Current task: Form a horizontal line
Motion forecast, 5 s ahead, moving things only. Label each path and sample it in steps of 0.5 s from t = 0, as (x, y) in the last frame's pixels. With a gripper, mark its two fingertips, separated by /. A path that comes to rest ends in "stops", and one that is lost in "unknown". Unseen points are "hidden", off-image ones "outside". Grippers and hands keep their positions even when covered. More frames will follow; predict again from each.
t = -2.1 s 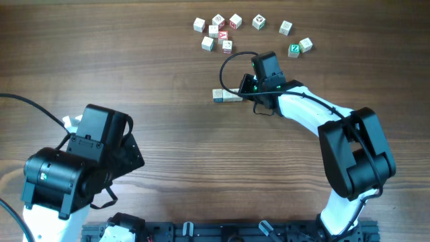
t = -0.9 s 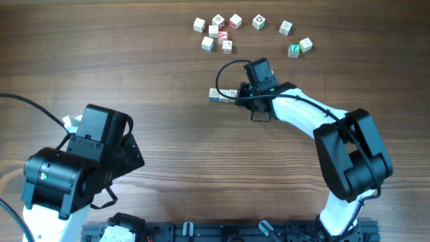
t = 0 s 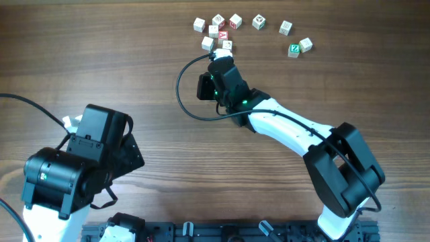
robot's right gripper: (201, 78)/(202, 78) (201, 76)/(201, 76) (200, 91)/(200, 91) (200, 95)/(200, 95) (203, 95)/(204, 95) (205, 96)/(205, 96) (206, 96)/(206, 96) (198, 88)/(198, 88) (206, 91)/(237, 90) (211, 90)/(241, 93) (211, 92)/(240, 95)

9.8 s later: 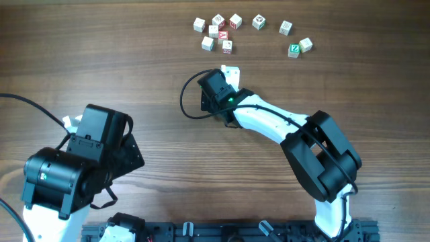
robot's right gripper: (210, 97)/(239, 98) (210, 97)/(239, 98) (209, 97)/(238, 98) (209, 99)/(239, 99) (209, 96)/(240, 96) (231, 75)/(231, 75) (232, 72)/(233, 72) (232, 78)/(232, 78) (232, 83)/(233, 83) stops

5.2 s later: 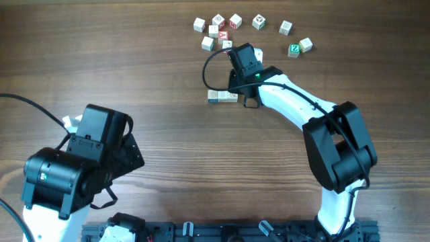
robot's left gripper: (84, 170)/(127, 152) (84, 170)/(127, 152) (84, 170)/(127, 152) (84, 170)/(127, 152) (84, 170)/(127, 152) (84, 170)/(127, 152) (84, 170)/(127, 152) (84, 170)/(128, 152) (84, 169)/(128, 152) (84, 169)/(128, 152) (87, 155)/(129, 136)
robot's right gripper: (241, 82)/(242, 82) (242, 90)/(242, 91) (241, 91)/(241, 91) (240, 90)/(240, 90) (249, 91)/(250, 91) (286, 76)/(315, 86) (295, 66)/(336, 80) (352, 92)/(386, 100) (343, 115)/(362, 128) (326, 119)/(357, 126) (326, 119)/(357, 126)

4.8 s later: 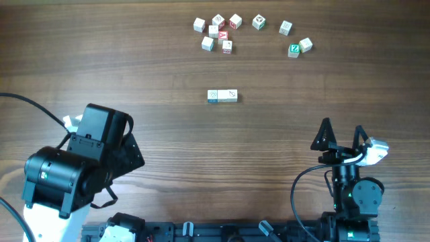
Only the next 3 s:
robot's left gripper: (84, 169)/(128, 152) (96, 144)/(133, 132) (95, 132)/(132, 126) stops
robot's right gripper: (326, 119)/(357, 126) (326, 119)/(357, 126) (326, 119)/(357, 126) (326, 119)/(357, 126) (311, 124)/(348, 122) stops

